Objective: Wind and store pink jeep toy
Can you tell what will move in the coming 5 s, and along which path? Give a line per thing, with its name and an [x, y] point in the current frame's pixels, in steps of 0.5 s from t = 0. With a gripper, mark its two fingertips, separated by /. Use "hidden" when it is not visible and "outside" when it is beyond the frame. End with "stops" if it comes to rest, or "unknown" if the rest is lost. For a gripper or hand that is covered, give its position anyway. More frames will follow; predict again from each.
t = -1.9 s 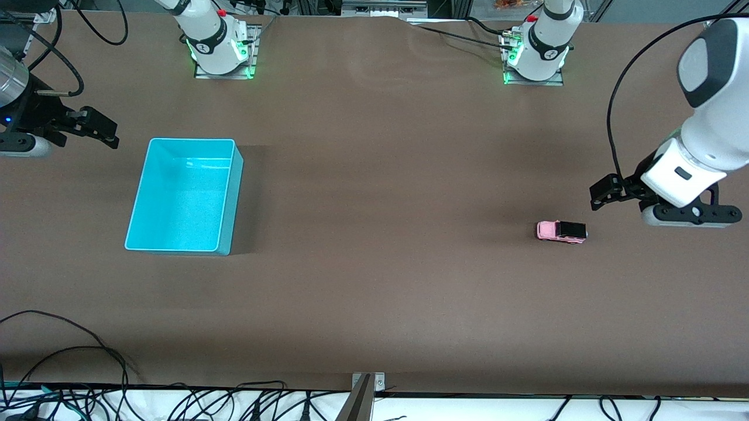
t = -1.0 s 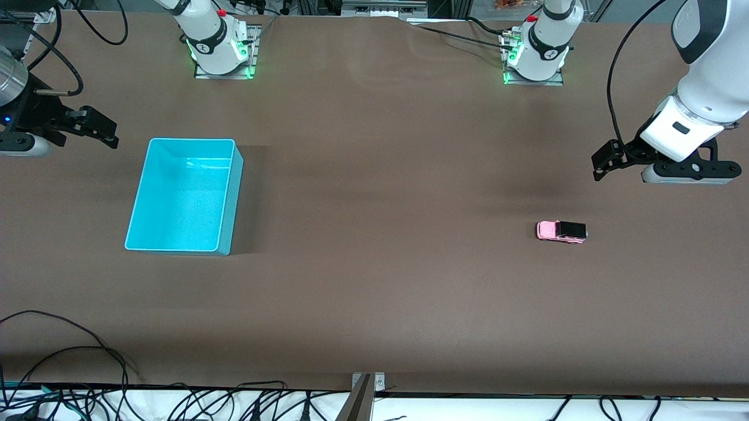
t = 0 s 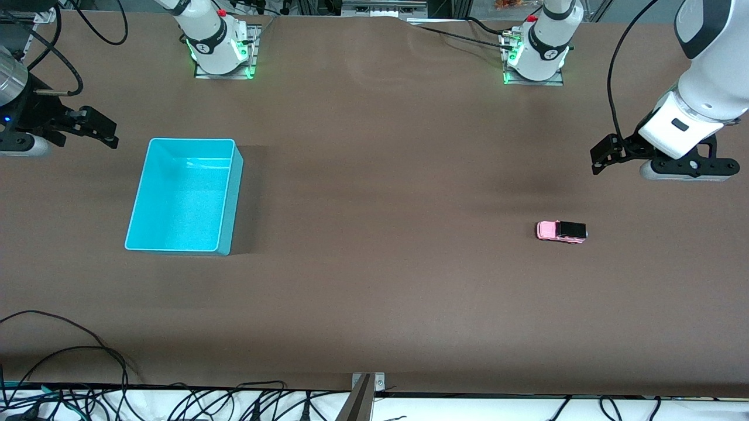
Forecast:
robot's left gripper: [595, 170]/[640, 171] [596, 170]/[640, 171] [597, 170]/[641, 171] [591, 171]/[635, 173] [584, 178]/[626, 189] [591, 180]/[621, 208] [581, 194]/[593, 228] [573, 213]/[577, 244] [563, 214]/[565, 244] [561, 223]/[562, 239] [561, 223]/[563, 239]

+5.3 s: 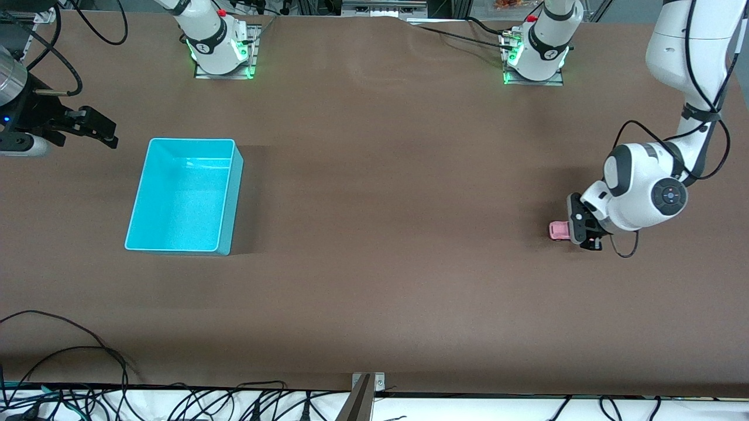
pink toy jeep: [575, 232] [614, 232] [641, 232] [648, 232] [641, 232] [598, 230] [511, 226] [414, 222] [285, 216] [258, 214] [256, 214]
robot's left gripper: [574, 223]/[576, 239] [616, 223]/[619, 239] [647, 224]/[649, 240] [650, 224]/[653, 240] [648, 220]/[652, 244] [663, 219]/[669, 249] [671, 215]/[682, 249] [643, 217]/[658, 252] [595, 196]/[615, 229] [572, 186]/[597, 216] [551, 177]/[586, 198]
robot's right gripper: [65, 142]/[113, 144] [65, 142]/[113, 144] [65, 142]/[113, 144] [65, 142]/[113, 144] [65, 142]/[113, 144] [65, 142]/[113, 144] [65, 142]/[113, 144] [65, 142]/[113, 144] [65, 142]/[113, 144] [66, 140]/[114, 142] [81, 138]/[128, 130]

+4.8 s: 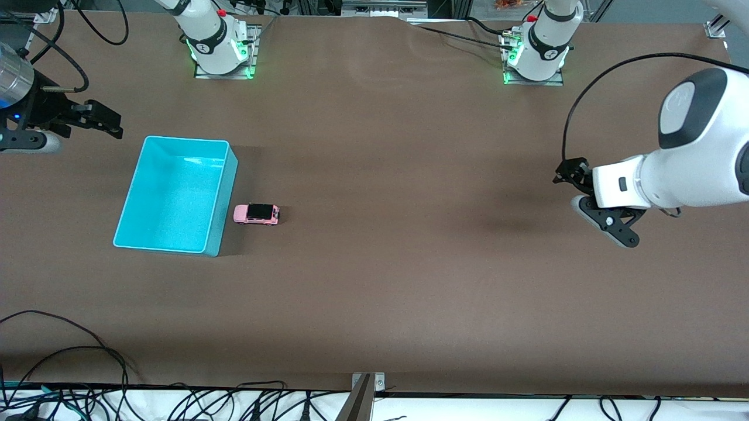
pink toy jeep: [256, 214] [256, 214] [256, 214] [256, 214] [256, 214] [257, 214] [257, 214] [238, 199] [171, 171] [160, 169] [176, 172]
robot's left gripper: [558, 178]/[589, 203] [535, 175]/[575, 190] [560, 185]/[603, 194] [584, 179]/[628, 185] [586, 159]/[632, 164] [594, 147]/[641, 151] [613, 151]/[661, 153] [613, 150]/[661, 152] [615, 149]/[663, 151] [617, 145]/[666, 147] [609, 143]/[656, 149]
robot's right gripper: [71, 133]/[119, 134] [108, 152]/[148, 131] [161, 188]/[179, 152] [218, 220]/[223, 185] [241, 227]/[244, 195] [251, 228]/[255, 198] [257, 221]/[258, 205] [236, 207]/[237, 188] [165, 179]/[167, 157] [158, 181]/[157, 162] [176, 179]/[176, 162]

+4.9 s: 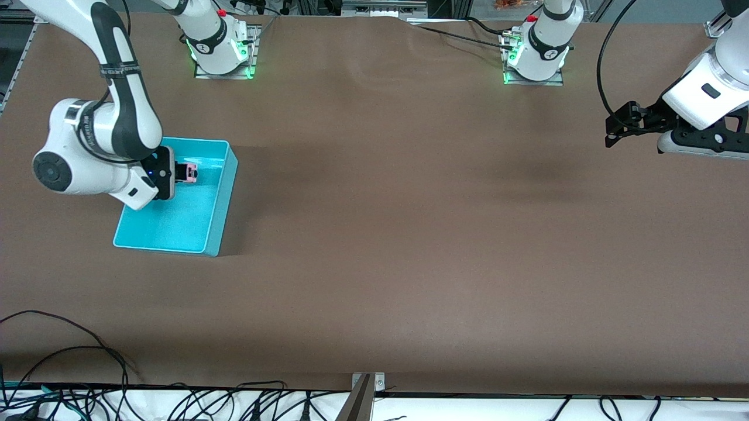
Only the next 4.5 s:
pink toy jeep: [174, 172] [185, 170] stops
robot's right gripper: [172, 180]/[172, 163] [181, 179]/[182, 163] [184, 185]/[186, 157] [154, 204]/[163, 170] [108, 187]/[141, 161] [65, 172]/[111, 164] [45, 153]/[93, 152] [60, 128]/[107, 129] [69, 130]/[116, 133] [71, 135]/[119, 135]

